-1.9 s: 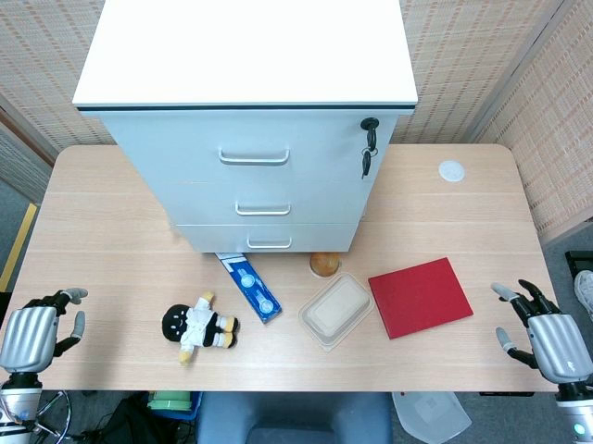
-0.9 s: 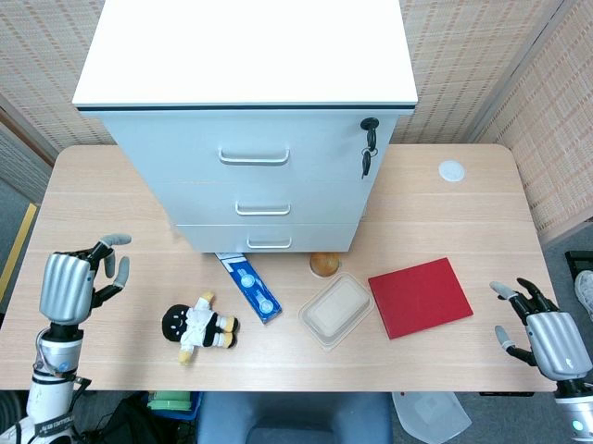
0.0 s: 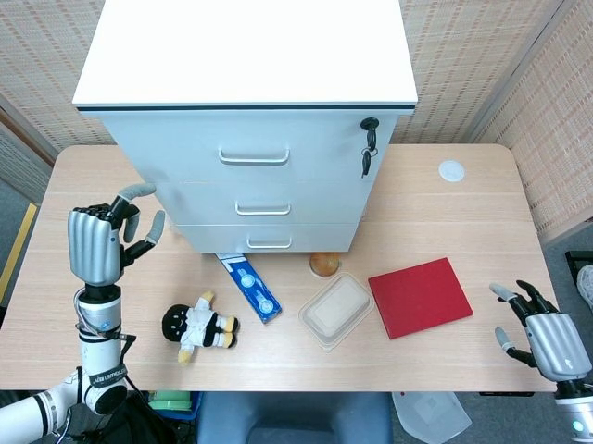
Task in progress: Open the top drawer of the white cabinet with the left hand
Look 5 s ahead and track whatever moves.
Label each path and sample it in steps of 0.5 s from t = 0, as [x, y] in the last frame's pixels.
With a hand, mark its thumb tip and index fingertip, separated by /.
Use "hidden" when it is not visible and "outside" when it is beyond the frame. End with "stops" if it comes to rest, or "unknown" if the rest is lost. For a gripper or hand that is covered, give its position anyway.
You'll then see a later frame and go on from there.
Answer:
left robot hand: [161, 213]/[154, 189] [173, 192]/[166, 169] [206, 180]/[199, 157] [228, 170]/[221, 151] [231, 166]/[225, 153] [233, 165]/[226, 154] [233, 165]/[226, 154] [233, 166]/[227, 156] [233, 169]/[225, 162] [231, 173]/[223, 166] [231, 178]/[223, 171]

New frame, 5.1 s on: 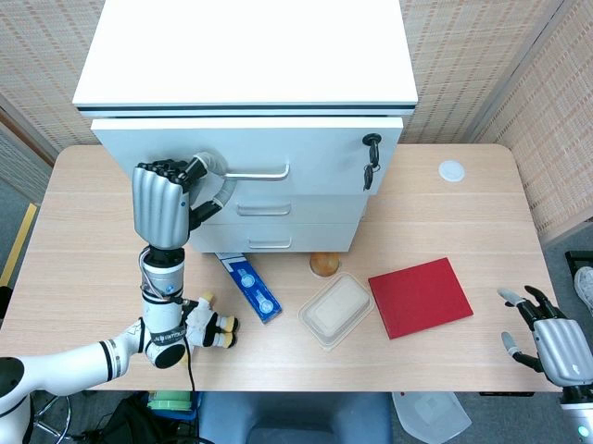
white drawer with lock and keys: [249, 155] [248, 158] [246, 160] [247, 162] [246, 164] [244, 168] [244, 171] [244, 174] stops
left robot hand: [232, 179]/[223, 172] [230, 184]/[221, 178] [228, 190]/[221, 184] [229, 194]/[220, 190] [228, 199]/[218, 196] [225, 206]/[215, 203] [224, 212]/[213, 210] [223, 217]/[212, 216] [224, 224]/[212, 224] [223, 228]/[210, 227] [226, 228]/[216, 214]

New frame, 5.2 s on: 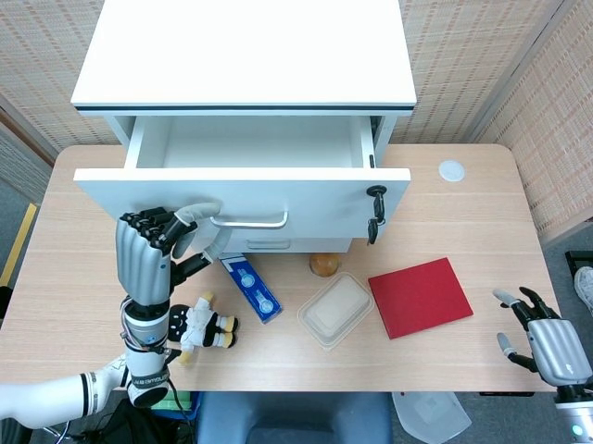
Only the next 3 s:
left robot hand: [227, 228]/[219, 209] [228, 230]/[221, 207] [221, 237]/[213, 214] [192, 243]/[182, 221] [136, 243]/[125, 230] [92, 254]/[84, 250] [87, 272]/[80, 268]
right robot hand: [500, 335]/[494, 292] [499, 335]/[493, 292] [497, 334]/[491, 292] [494, 333]/[487, 291] [491, 331]/[484, 288] [489, 328]/[482, 286] [486, 328]/[479, 286]

